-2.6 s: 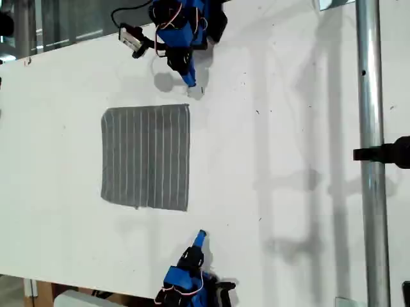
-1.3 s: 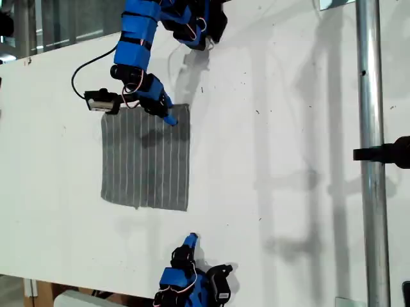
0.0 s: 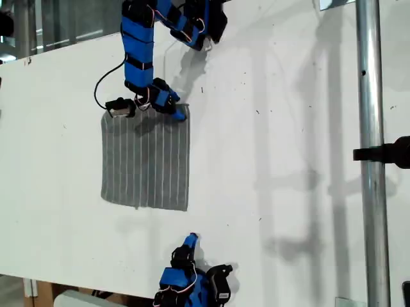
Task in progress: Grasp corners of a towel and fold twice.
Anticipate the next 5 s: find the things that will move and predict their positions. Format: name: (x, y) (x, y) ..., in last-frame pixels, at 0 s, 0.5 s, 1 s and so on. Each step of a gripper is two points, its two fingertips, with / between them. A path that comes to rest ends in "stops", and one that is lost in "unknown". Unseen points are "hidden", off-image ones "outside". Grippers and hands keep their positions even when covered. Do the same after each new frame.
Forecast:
gray striped towel: (147, 157) (146, 157) (146, 157) (147, 156) (149, 154) (148, 155) (150, 158) (158, 161) (152, 164) (146, 163) (150, 163)
robot's left gripper: (195, 232)/(195, 232) (194, 232)/(194, 232) (183, 234)/(183, 234) (173, 206)/(163, 221) (181, 204)/(172, 217) (183, 201)/(180, 209) (185, 203)/(184, 203) (201, 213)/(201, 214) (137, 209)/(136, 210) (142, 207)/(142, 207) (158, 208)/(157, 209)
robot's right gripper: (178, 103)/(174, 90) (181, 110)/(181, 110) (182, 111)/(182, 111) (183, 112)/(182, 112) (181, 111)/(181, 111) (181, 111)/(181, 111) (184, 110)/(184, 110) (201, 111)/(201, 111) (135, 114)/(135, 114) (141, 110)/(141, 109) (158, 107)/(158, 107)

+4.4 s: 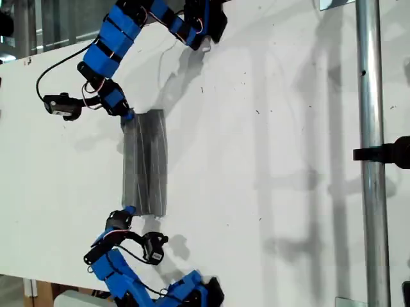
gray striped towel: (145, 163) (150, 163) (153, 163) (154, 163) (154, 163) (158, 148) (166, 135) (172, 132) (170, 134) stops
robot's left gripper: (134, 208)/(134, 208) (156, 208)/(156, 209) (161, 214)/(157, 225) (175, 228)/(170, 242) (187, 232)/(184, 238) (188, 232)/(186, 235) (190, 232)/(188, 235) (193, 233)/(190, 236) (193, 233)/(191, 236) (198, 227)/(196, 230) (206, 231)/(204, 235)
robot's right gripper: (132, 112)/(132, 112) (156, 108)/(156, 108) (157, 98)/(154, 86) (153, 96)/(152, 77) (152, 104)/(152, 85) (153, 125)/(153, 117) (171, 72)/(171, 72) (162, 121)/(162, 121) (151, 141)/(151, 132) (141, 127)/(141, 125) (178, 87)/(178, 87)

